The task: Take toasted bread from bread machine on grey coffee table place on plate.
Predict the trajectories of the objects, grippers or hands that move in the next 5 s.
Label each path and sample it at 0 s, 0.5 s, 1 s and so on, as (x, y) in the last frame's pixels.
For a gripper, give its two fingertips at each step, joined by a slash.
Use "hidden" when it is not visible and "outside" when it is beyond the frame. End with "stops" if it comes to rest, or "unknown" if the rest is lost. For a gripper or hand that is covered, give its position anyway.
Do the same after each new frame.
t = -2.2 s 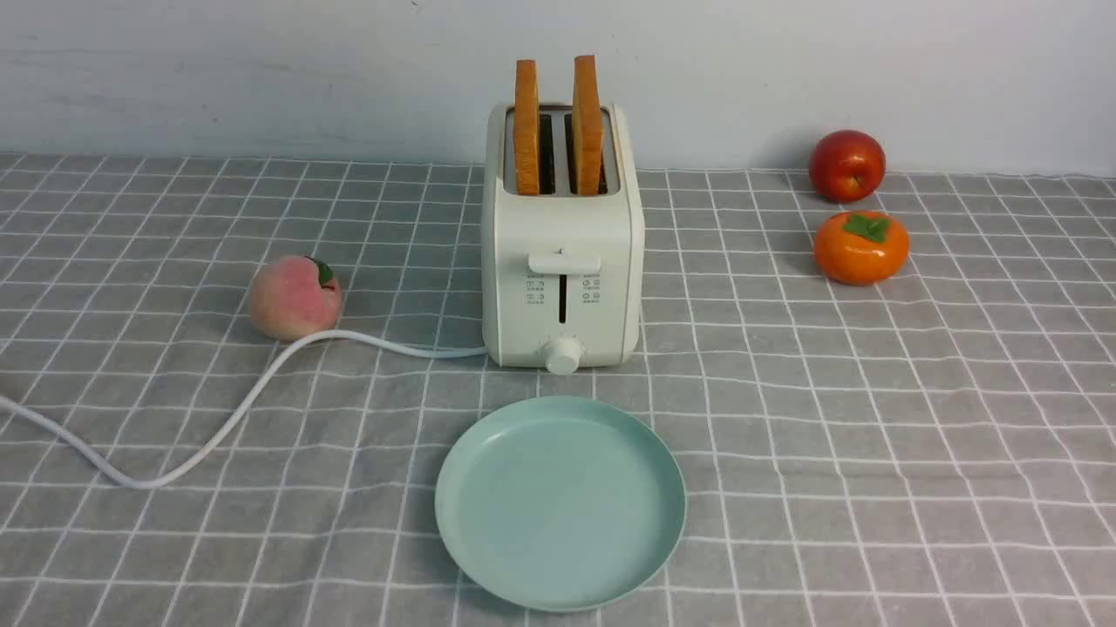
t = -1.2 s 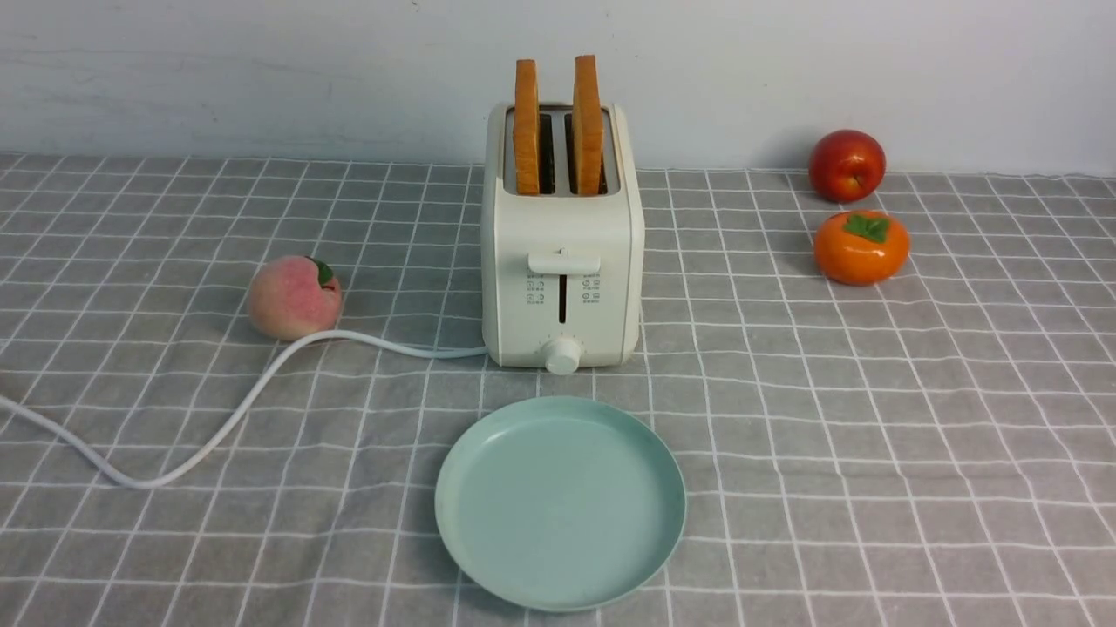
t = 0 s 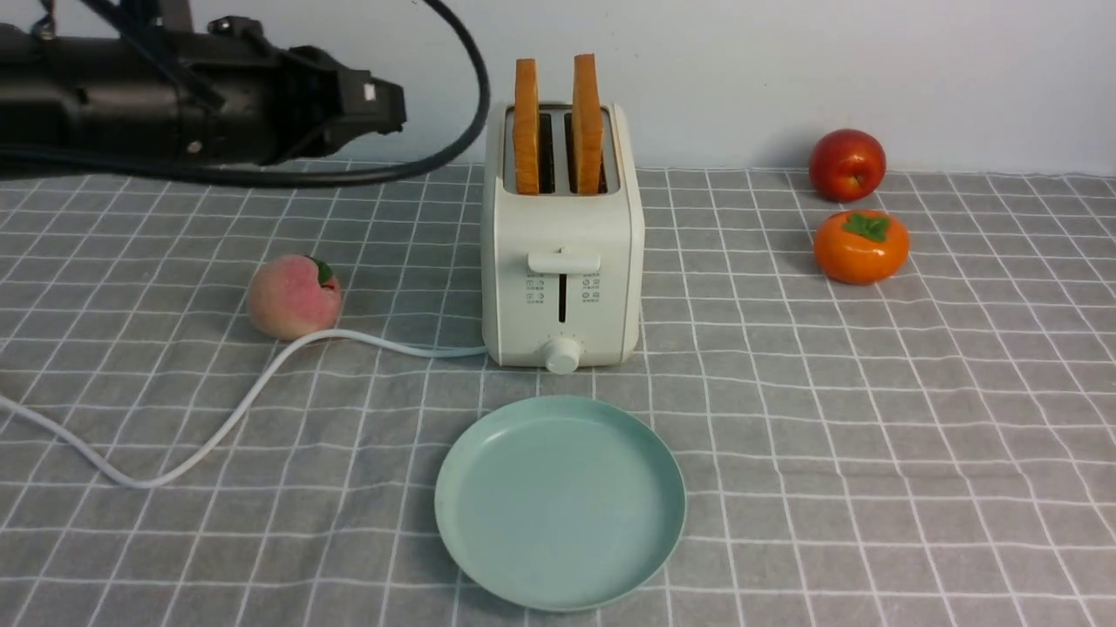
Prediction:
toast slice: (527, 129) (527, 129) (533, 128) (561, 210) (601, 349) (642, 488) (562, 507) (566, 481) (554, 487) (553, 502) (553, 502)
toast slice: (588, 127) (588, 127) (594, 127) (599, 127) (600, 127) (602, 127) (602, 127) (602, 127) (602, 127) (602, 127) (595, 171)
robot's left gripper: (400, 104)/(403, 104) (496, 132)/(557, 141) (512, 149)/(571, 162) (507, 90)/(520, 92) (315, 64)/(332, 64) (552, 456)/(562, 446) (504, 473)/(513, 467) (502, 457)/(511, 450) (408, 437)/(457, 423) (250, 367)/(250, 367) (105, 540)/(105, 540)
robot's right gripper: outside outside outside outside outside outside outside outside outside (881, 223)/(908, 223) (592, 114)/(671, 114)

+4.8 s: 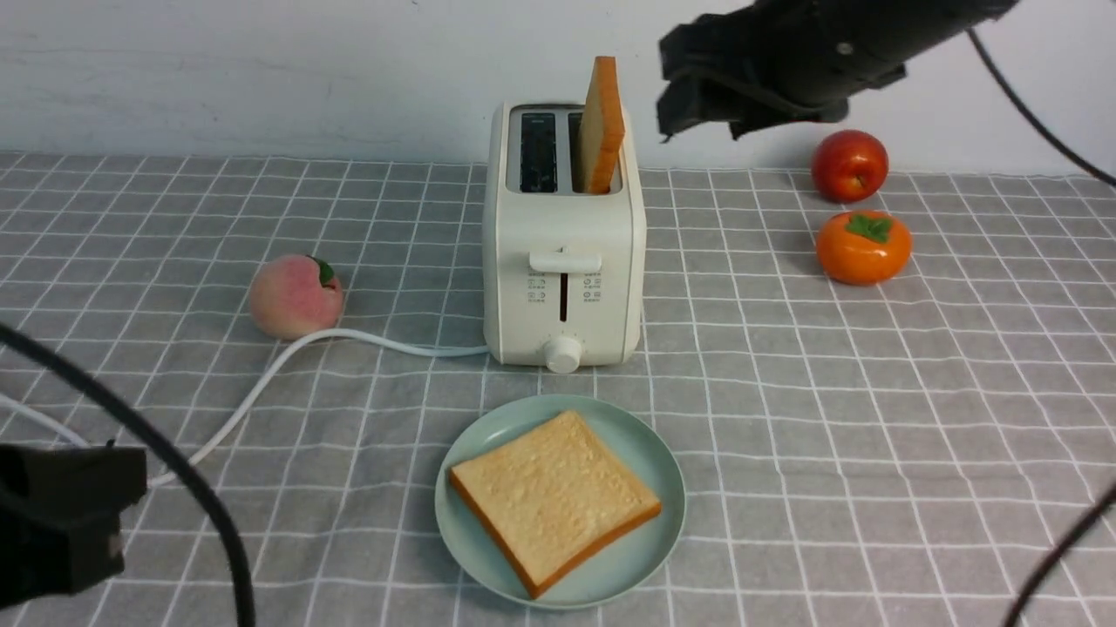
toast slice: (602, 127) (586, 237) (570, 347) (555, 456) (563, 482) (572, 509) stops
robot's left gripper: (137, 466)/(137, 466) (80, 590)/(80, 590) (77, 595)/(77, 595) (75, 601)/(75, 601) (75, 609)/(75, 609) (74, 608)/(74, 608) (76, 557)/(76, 557) (79, 610)/(79, 610) (50, 590)/(50, 590) outside outside
robot's right gripper: (656, 120)/(721, 119) (577, 138)/(629, 135) outside (604, 407)/(616, 408) (568, 442)/(608, 448) (984, 209)/(1005, 206) outside outside stops

